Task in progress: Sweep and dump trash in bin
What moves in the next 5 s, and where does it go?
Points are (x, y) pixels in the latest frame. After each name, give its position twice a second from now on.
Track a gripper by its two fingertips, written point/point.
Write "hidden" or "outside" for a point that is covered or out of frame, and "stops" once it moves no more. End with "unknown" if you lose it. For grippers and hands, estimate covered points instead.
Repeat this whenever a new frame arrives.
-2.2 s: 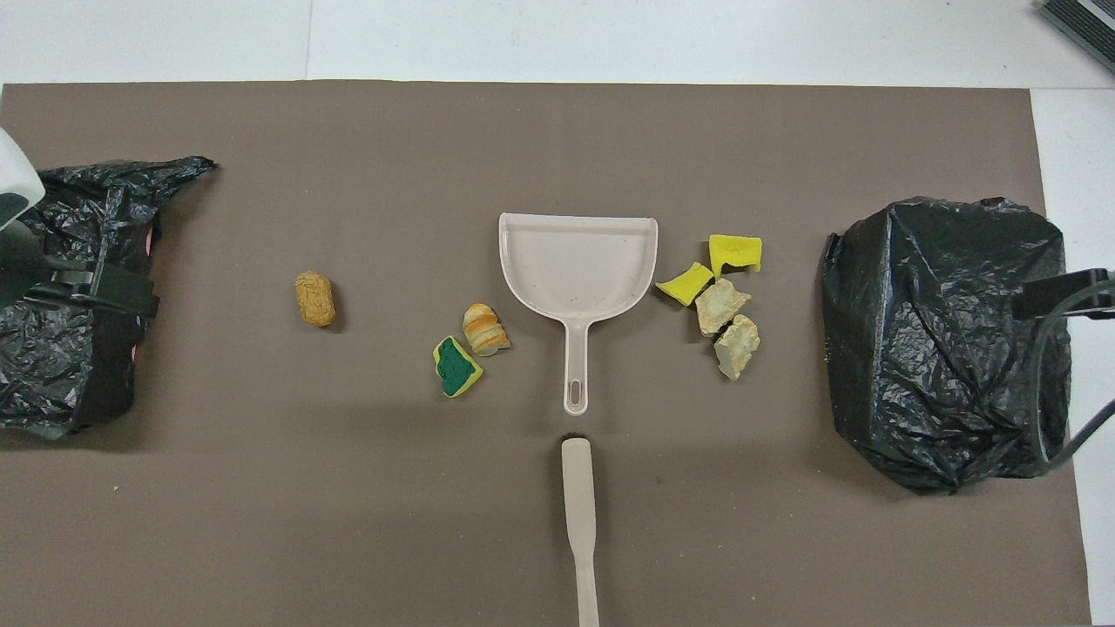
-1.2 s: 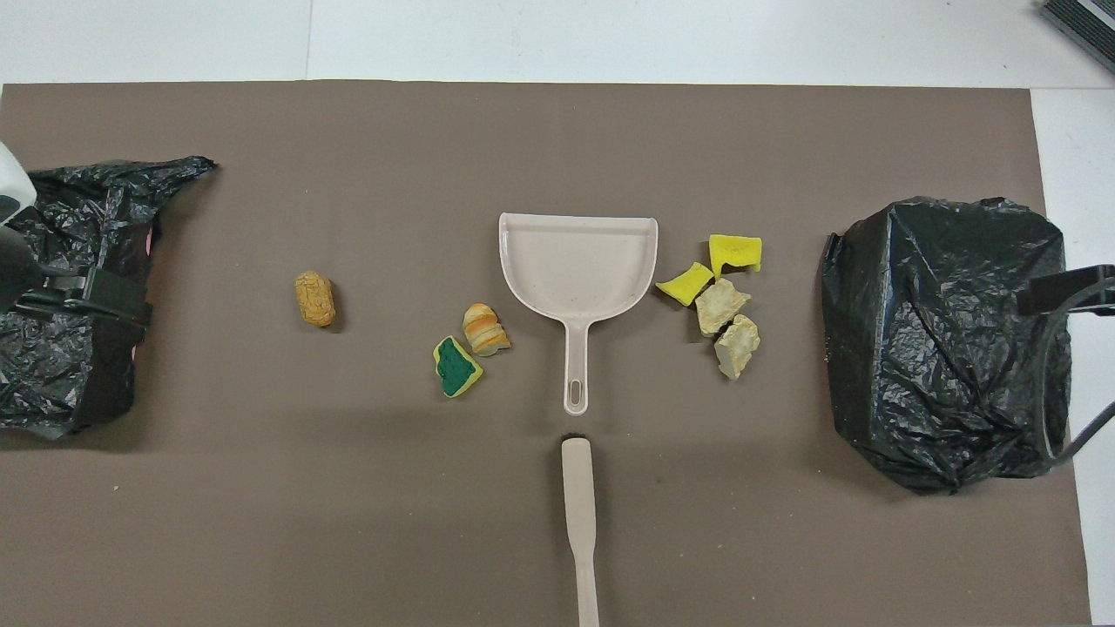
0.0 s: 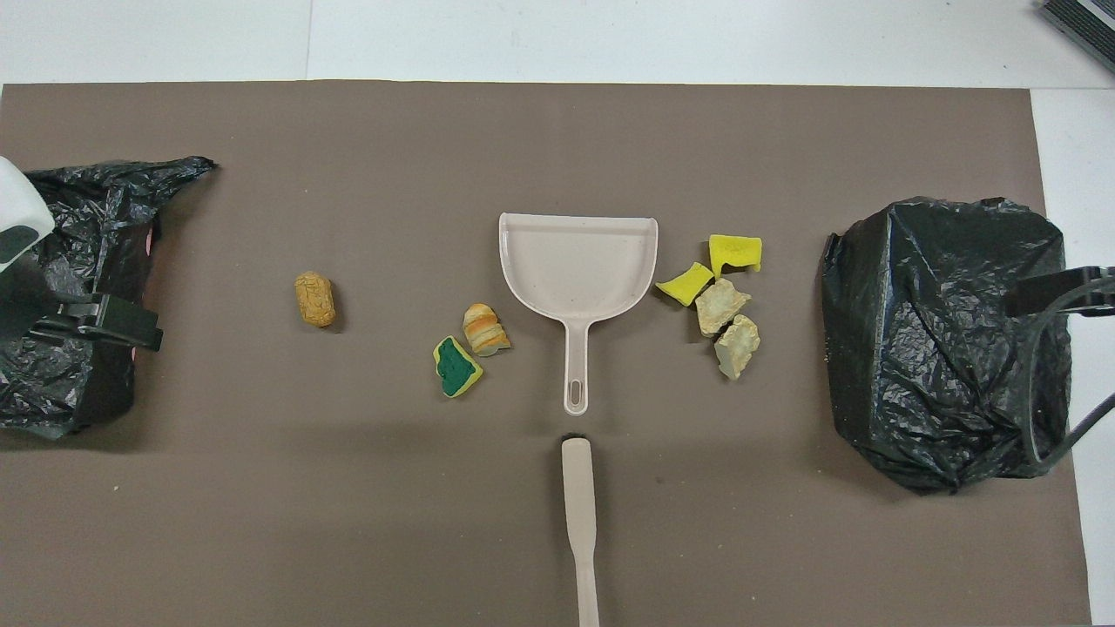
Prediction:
beige hand brush: (582, 531) (582, 531) (582, 531) (582, 531) (582, 531) (582, 531) (582, 531) (582, 531) (576, 525) (501, 470) (422, 412)
robot's left gripper: (170, 337)/(80, 333) (312, 340)/(227, 339) (455, 389)/(376, 394) (557, 466)/(485, 473) (610, 558)/(541, 565) (623, 592)/(555, 597) (618, 591)/(565, 597) (612, 591)/(569, 597) (595, 582)/(576, 585) (532, 541)/(513, 546) (424, 441)/(404, 447)
robot's right gripper: (1113, 301)/(1012, 303) (1113, 301)/(1012, 303) (1113, 302)/(1012, 304) (1113, 302)/(1012, 304) outside/(1014, 304) outside/(1014, 304) (1113, 307)/(1013, 309) (1113, 307)/(1013, 309) (1113, 308)/(1013, 310) (1103, 309)/(1002, 312) (921, 296)/(827, 291)

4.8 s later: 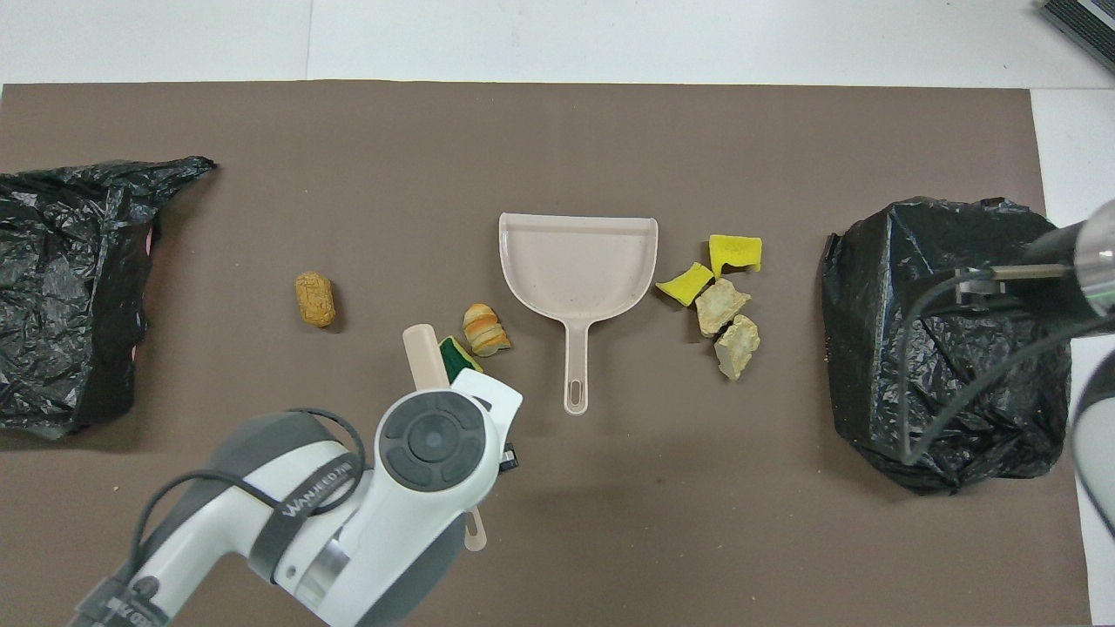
beige dustpan: (577, 275) (577, 275) (577, 275) (577, 275) (575, 276) (572, 271) (577, 267) (584, 293) (576, 342) (566, 354) (566, 354)
beige hand brush: (443, 427) (374, 378) (233, 310) (243, 316) (316, 340) (390, 367) (369, 362) (351, 357) (377, 369) (447, 400) (508, 428)
brown nugget: (314, 298) (314, 298) (314, 298) (314, 298) (361, 309) (422, 325) (423, 326) (422, 326) (422, 326) (474, 338) (548, 354)
striped toy croissant: (484, 329) (484, 329) (484, 329) (484, 329) (484, 329) (484, 329) (484, 329) (484, 329) (484, 329) (503, 322) (551, 313)
green and yellow sponge piece: (456, 366) (456, 366) (456, 366) (456, 366) (456, 366) (458, 367) (460, 369) (460, 369) (460, 369) (499, 381) (559, 399)
robot's left gripper: (458, 466)/(439, 473) (349, 394)/(329, 399) (248, 363)/(228, 366) (278, 376)/(260, 377) (352, 399)/(334, 399) (401, 418)/(383, 419) (355, 398)/(338, 402) (361, 401)/(343, 404) (385, 413)/(367, 416) (472, 443)/(454, 446) (524, 477)/(506, 478)
robot's right gripper: (984, 305)/(886, 303) (774, 279)/(695, 269) (630, 316)/(561, 312) (607, 356)/(542, 353) (587, 366)/(559, 364) (600, 351)/(579, 354) (671, 334)/(655, 349) (698, 341)/(692, 362) (678, 353)/(675, 374) (667, 359)/(664, 380) (668, 359)/(664, 380)

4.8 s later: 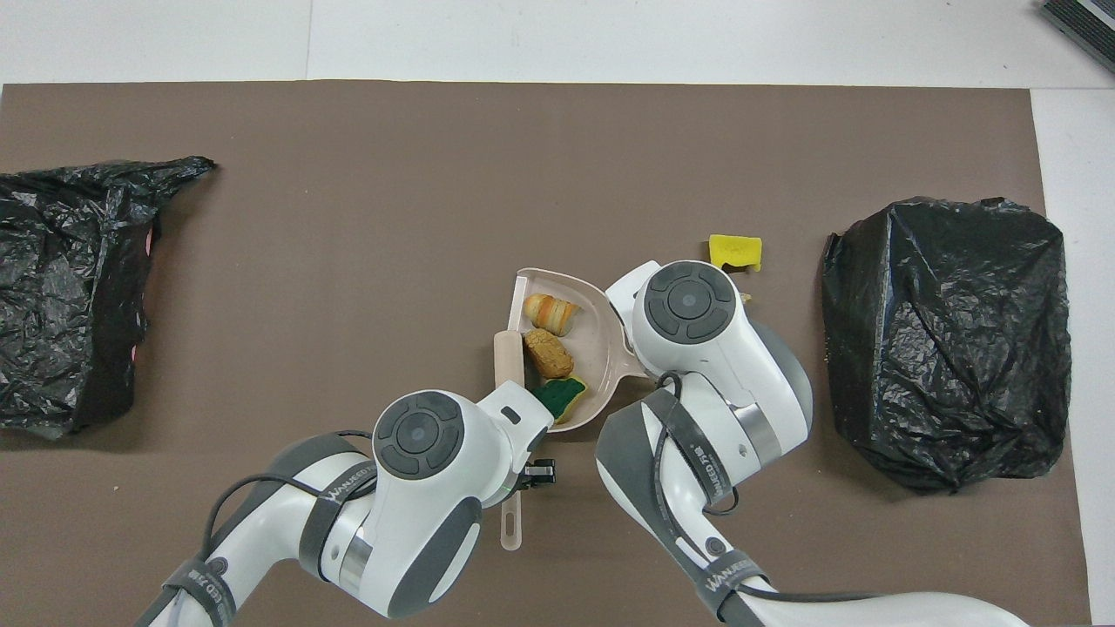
beige dustpan: (566, 354) (566, 353) (624, 303) (783, 282) (975, 317) (1018, 354) (1049, 384) (1057, 395) (1054, 387) stops
beige hand brush: (509, 430) (507, 423) (460, 404) (478, 438) (527, 492) (527, 499) stops
brown nugget: (547, 354) (551, 353) (606, 307) (760, 288) (949, 326) (993, 361) (1017, 388) (1011, 396) (920, 336) (916, 327) (916, 327)
striped toy croissant: (551, 313) (551, 313) (614, 261) (767, 238) (947, 274) (985, 312) (1008, 340) (1005, 348) (975, 343) (944, 366) (944, 366)
green and yellow sponge piece: (557, 399) (561, 400) (613, 355) (766, 341) (958, 378) (1013, 412) (1053, 435) (1064, 441) (1035, 432) hidden hidden
robot's left gripper: (524, 479)/(506, 480) (482, 449)/(464, 451) (450, 436)/(431, 439) (519, 506)/(500, 510) (547, 547)/(528, 551) (538, 475)/(471, 491) (440, 360)/(366, 373) (280, 309)/(201, 318) (178, 299)/(91, 303) (137, 298)/(44, 299) (134, 295)/(39, 295)
robot's right gripper: (668, 359)/(664, 380) (672, 357)/(668, 378) (752, 316)/(744, 337) (962, 320)/(954, 344) outside outside outside outside outside outside outside

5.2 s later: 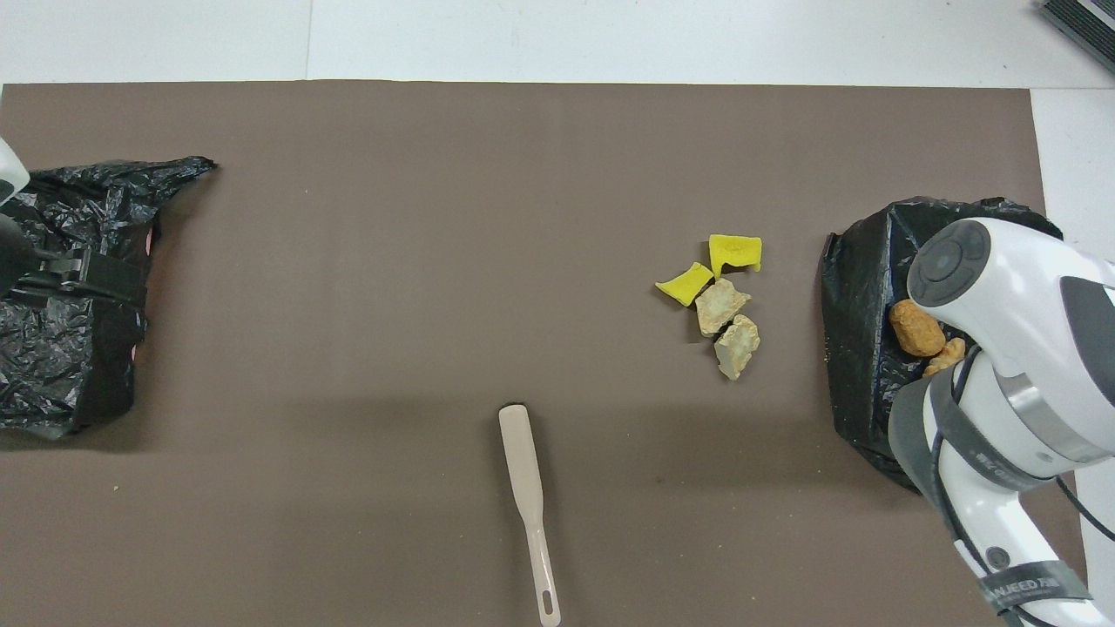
beige dustpan: (1051, 383) (1050, 383) (961, 318) (873, 259) (769, 234) (553, 213) (522, 225) (514, 228) stops
robot's left gripper: (134, 295)/(39, 295) (130, 296)/(36, 291) (129, 297)/(35, 291) (129, 298)/(35, 292) (129, 298)/(35, 293) (129, 299)/(35, 293) (128, 299)/(35, 293) (129, 300)/(35, 293) (153, 305)/(63, 295) (266, 291)/(184, 272) (368, 284)/(291, 271)
robot's right gripper: outside outside outside (942, 367)/(911, 379) (674, 319)/(649, 322) (547, 314)/(525, 315) (528, 318)/(507, 317) (540, 313)/(494, 316) (609, 330)/(530, 339) (629, 486)/(548, 509) (603, 527)/(532, 552)

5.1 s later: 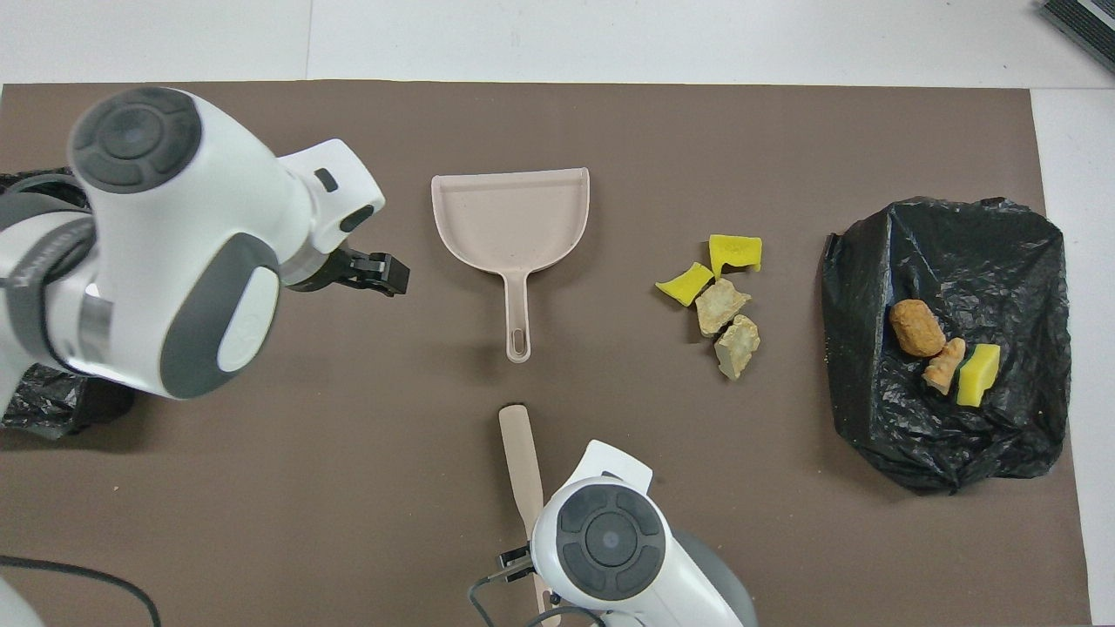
beige dustpan: (512, 232) (512, 232) (512, 232) (513, 231) (506, 218) (476, 201) (456, 214) (474, 252) (504, 291) (522, 316) (525, 324)
beige hand brush: (528, 503) (528, 503) (528, 503) (527, 504) (527, 506) (569, 497) (684, 428) (769, 336) (776, 306) (743, 323) (695, 338)
yellow wedge-shaped scrap: (685, 284) (685, 284) (685, 284) (685, 284) (685, 284) (685, 284) (685, 284) (685, 284) (685, 284) (662, 289) (600, 299)
yellow notched scrap: (733, 253) (733, 253) (733, 253) (733, 253) (733, 253) (733, 253) (733, 253) (733, 253) (734, 253) (707, 263) (641, 284)
pale beige chunk: (720, 307) (720, 307) (720, 307) (720, 307) (720, 307) (720, 307) (720, 307) (720, 307) (720, 307) (693, 315) (624, 332)
pale beige chunk: (737, 347) (737, 347) (737, 347) (737, 347) (737, 347) (737, 347) (737, 347) (737, 347) (737, 347) (722, 354) (704, 362)
robot's left gripper: (388, 285)/(311, 273) (511, 288)/(443, 286) (551, 306)/(485, 305) (535, 316)/(496, 315) (512, 306)/(491, 306) (439, 284)/(417, 277) (366, 278)/(353, 260) (372, 299)/(365, 278) (416, 338)/(412, 317) (424, 357)/(419, 336) (423, 365)/(418, 344)
robot's right gripper: (599, 532)/(529, 557) (569, 552)/(505, 576) (568, 547)/(505, 570) (570, 559)/(520, 577) (553, 563)/(535, 569) (582, 565)/(563, 571) (696, 527)/(673, 531) (793, 387)/(773, 390) (799, 362)/(781, 365) (731, 390)/(713, 394) (636, 427)/(618, 428)

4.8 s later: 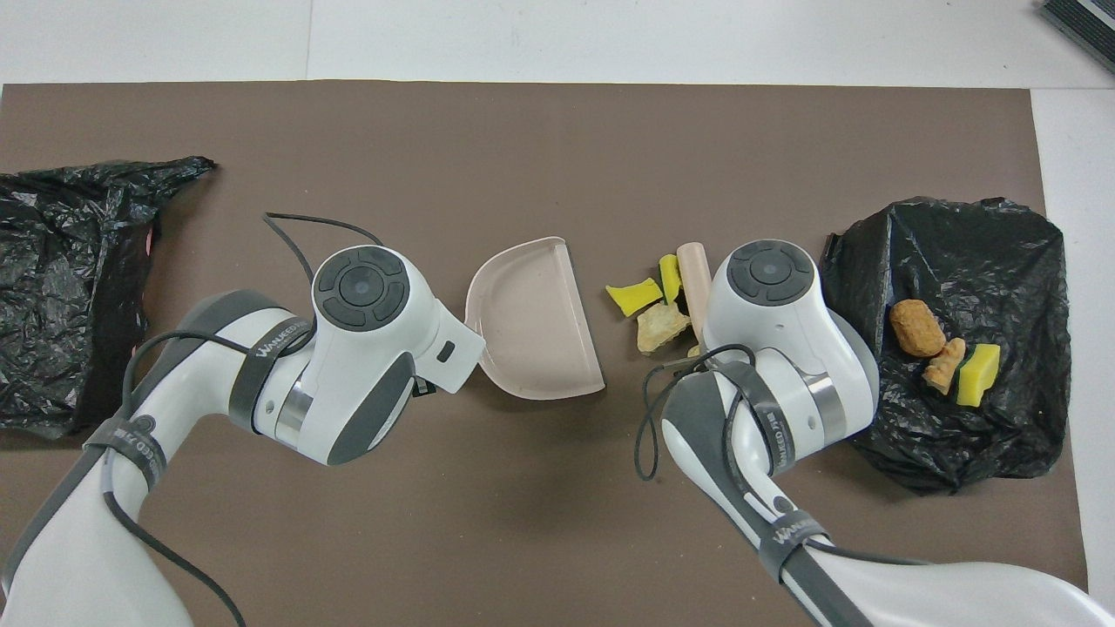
beige dustpan: (524, 322) (527, 327) (529, 334) (538, 353) (544, 368) (543, 368) (513, 331) (474, 283) (382, 240) (229, 238) (109, 247)
beige hand brush: (707, 336) (680, 339) (726, 370) (776, 423) (679, 443) (618, 440) (618, 432) (633, 461) (605, 508) (584, 512) (576, 514)
yellow wedge-shaped scrap: (634, 296) (559, 303) (518, 310) (528, 328) (535, 342) (531, 343) (497, 308) (452, 260) (365, 215) (216, 210) (93, 218)
yellow notched scrap: (671, 277) (604, 293) (568, 307) (578, 327) (584, 340) (579, 334) (548, 305) (506, 257) (420, 215) (273, 218) (153, 231)
pale beige chunk: (660, 326) (579, 340) (535, 353) (543, 371) (545, 385) (533, 386) (494, 350) (450, 304) (361, 261) (210, 260) (87, 268)
pale beige chunk: (704, 362) hidden hidden (699, 370) (631, 391) (577, 402) (546, 374) (502, 327) (415, 285) (262, 290) (141, 304)
robot's left gripper: (422, 363)/(418, 342) (425, 365)/(420, 344) (427, 364)/(424, 343) (435, 385)/(433, 364) (445, 398)/(441, 377) (444, 401)/(439, 380) (412, 367)/(407, 346) (356, 323)/(351, 301) (252, 272)/(249, 248) (82, 263)/(82, 237) outside
robot's right gripper: (675, 415)/(658, 417) (618, 417)/(600, 418) (787, 439)/(765, 439) (814, 492)/(794, 493) (691, 505)/(673, 506) (608, 501)/(590, 499) (647, 497)/(627, 500) (656, 546)/(634, 548) (614, 579)/(594, 580) (594, 580)/(575, 580) (586, 583)/(565, 584)

